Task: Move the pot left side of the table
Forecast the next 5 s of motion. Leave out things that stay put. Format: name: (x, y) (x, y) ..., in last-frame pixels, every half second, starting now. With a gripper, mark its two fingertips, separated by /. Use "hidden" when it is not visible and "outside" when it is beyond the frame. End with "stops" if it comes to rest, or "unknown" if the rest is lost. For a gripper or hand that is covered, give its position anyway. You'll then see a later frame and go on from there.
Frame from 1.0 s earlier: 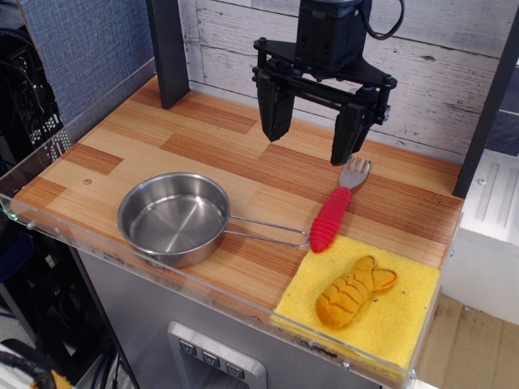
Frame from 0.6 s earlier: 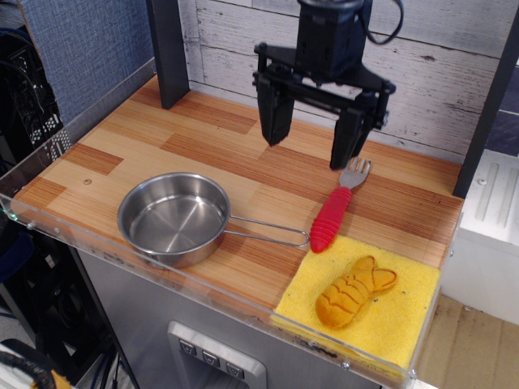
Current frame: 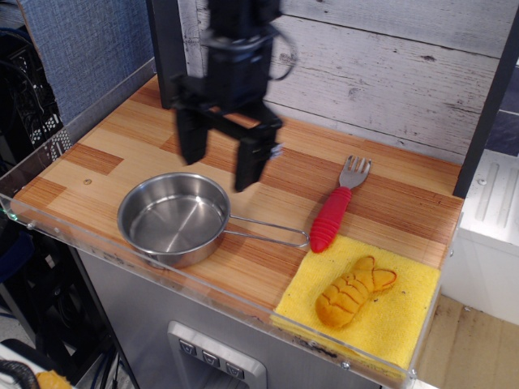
small steel pot with wire handle: (176, 220) (176, 220) (176, 220) (177, 218) (178, 215) (182, 215) (166, 219) (158, 203) (118, 165) (87, 178) (70, 176)
black robot gripper: (191, 163)/(242, 190) (160, 195)/(208, 225) (130, 226)/(182, 255) (137, 242)/(188, 268) (153, 258)/(200, 284) (167, 246)/(208, 269) (191, 244)/(207, 257) (180, 214)/(193, 223) (138, 169)/(151, 177) (101, 177)/(115, 185) (85, 177)/(98, 186)

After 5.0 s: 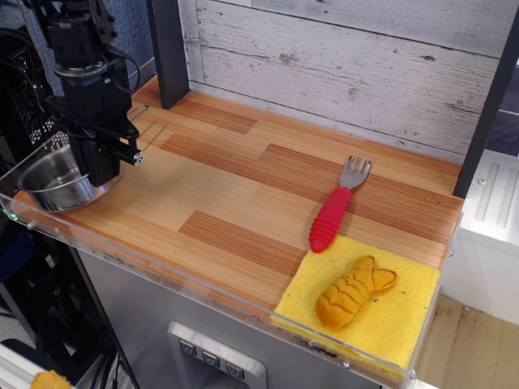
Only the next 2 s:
small steel pot with wire handle: (70, 176) (86, 181) (110, 188) stops
black robot gripper: (85, 177)/(98, 186) (104, 191)/(121, 201) (125, 204)/(147, 214) (102, 167)/(150, 187) (103, 143)/(161, 159)

